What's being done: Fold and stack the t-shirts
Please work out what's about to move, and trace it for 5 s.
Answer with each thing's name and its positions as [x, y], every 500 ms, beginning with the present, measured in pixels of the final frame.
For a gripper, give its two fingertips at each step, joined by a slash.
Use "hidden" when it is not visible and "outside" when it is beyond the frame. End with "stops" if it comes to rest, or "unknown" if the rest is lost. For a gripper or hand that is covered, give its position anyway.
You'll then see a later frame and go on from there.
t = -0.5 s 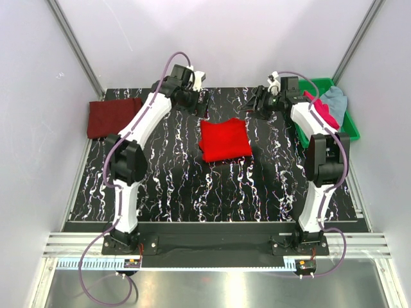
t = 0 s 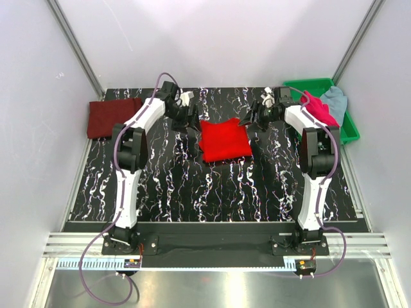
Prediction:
folded bright red t-shirt: [225, 140] [225, 140] [225, 140] [219, 139] [190, 132] [159, 123] [134, 113] [125, 109] [118, 110] [117, 112] [114, 111]
left gripper: [200, 131]/[187, 132] [203, 134]/[192, 134] [207, 136]/[196, 136] [205, 137]/[196, 136] [174, 126]/[172, 127] [148, 114]/[146, 115] [128, 102]/[125, 103] [119, 99]/[116, 99] [109, 100]/[106, 101] [111, 98]/[108, 99] [113, 96]/[106, 97]
right gripper: [240, 124]/[250, 128] [236, 127]/[247, 131] [233, 130]/[243, 135] [232, 132]/[242, 137] [239, 128]/[249, 134] [242, 133]/[251, 138] [243, 136]/[253, 141] [243, 137]/[253, 142] [243, 138]/[253, 144] [244, 142]/[254, 147] [245, 145]/[254, 150]

